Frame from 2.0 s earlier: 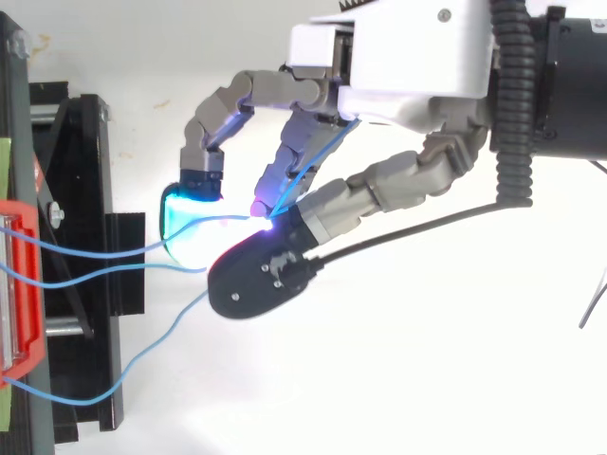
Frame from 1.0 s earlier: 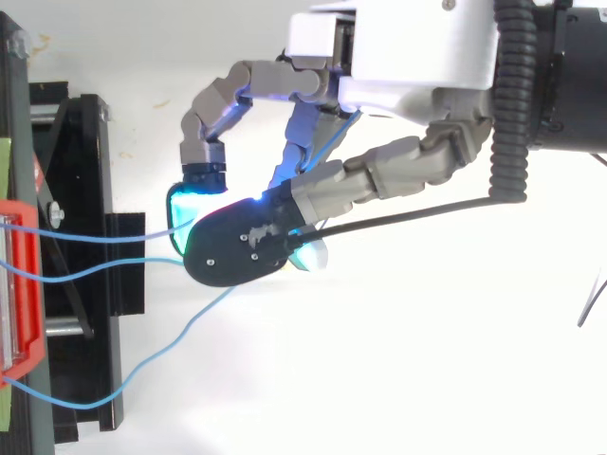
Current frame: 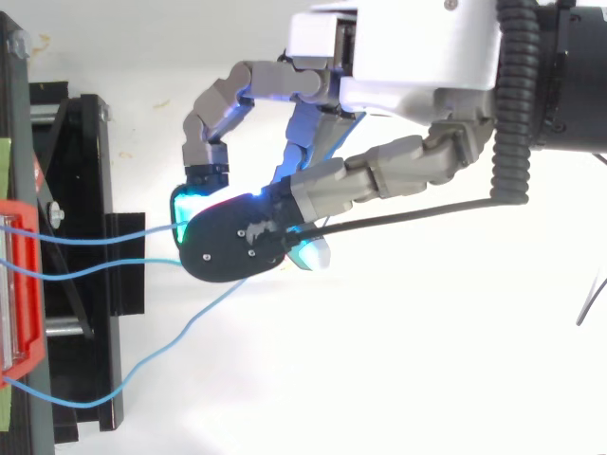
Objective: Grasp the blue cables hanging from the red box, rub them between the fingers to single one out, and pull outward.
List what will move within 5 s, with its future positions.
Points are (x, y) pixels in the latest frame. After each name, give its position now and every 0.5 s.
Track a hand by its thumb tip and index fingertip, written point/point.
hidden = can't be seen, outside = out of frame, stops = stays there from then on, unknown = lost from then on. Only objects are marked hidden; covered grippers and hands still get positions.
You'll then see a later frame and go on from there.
blue cable: (159, 228) (165, 223) (171, 217) (175, 221) (171, 211) (169, 210) (170, 209) (173, 208) (178, 207) (175, 199) (194, 173)
blue cable: (159, 261) (163, 260) (166, 260) (171, 258) (169, 255) (169, 251) (170, 250) (171, 251) (175, 251) (175, 251) (190, 234)
blue cable: (157, 353) (157, 352) (157, 352) (161, 349) (161, 349) (165, 349) (165, 349) (163, 349) (163, 349) (163, 346) (169, 322)
robot hand: (186, 257)/(202, 261) (195, 266)/(210, 261) (205, 276)/(217, 262) (199, 265)/(215, 258) (201, 266)/(219, 254) (190, 242)/(219, 250) (192, 243)/(220, 249) (205, 261)/(220, 250) (199, 253)/(221, 251) (198, 249)/(217, 247) (249, 264)/(228, 225)

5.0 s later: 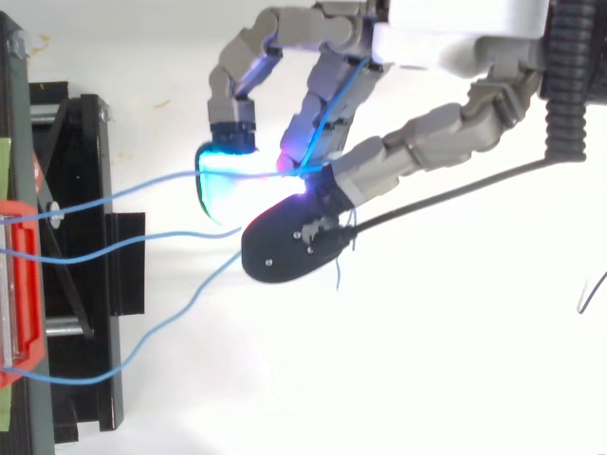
blue cable: (194, 173) (185, 113) (185, 93) (171, 118) (171, 123) (173, 128) (177, 131) (178, 135) (177, 138) (176, 140) (174, 145)
blue cable: (190, 234) (194, 130) (194, 114) (177, 161) (178, 163) (180, 163) (185, 160) (187, 159) (184, 164) (181, 169) (180, 175)
blue cable: (169, 322) (177, 231) (179, 227) (180, 273) (175, 285) (175, 290) (179, 283) (179, 285) (176, 293) (173, 302) (169, 311)
robot hand: (249, 264)/(228, 225) (202, 92)/(226, 106) (174, 64)/(197, 98) (184, 103)/(210, 150) (196, 152)/(211, 159) (199, 176)/(211, 163) (192, 167)/(210, 162) (192, 166)/(211, 165) (192, 174)/(210, 169) (192, 183)/(209, 173) (197, 192)/(211, 178)

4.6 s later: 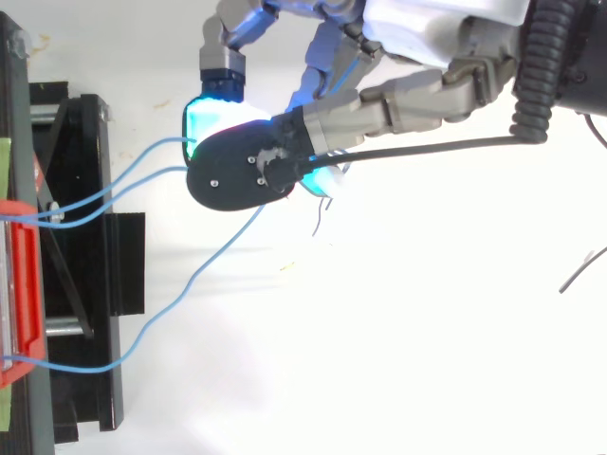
blue cable: (175, 140) (174, 146) (172, 152) (169, 158) (163, 164) (156, 171) (152, 157) stops
blue cable: (180, 170) (180, 176) (180, 182) (179, 188) (172, 196) (165, 203) (173, 212) stops
blue cable: (173, 303) (168, 314) (163, 324) (151, 336) (112, 357) (72, 377) (114, 353) (112, 362) (94, 363) (109, 353) (89, 379)
robot hand: (193, 185)/(209, 173) (198, 194)/(212, 179) (203, 202)/(215, 184) (211, 211)/(220, 190) (230, 221)/(232, 203) (249, 231)/(245, 216) (223, 242)/(210, 227) stops

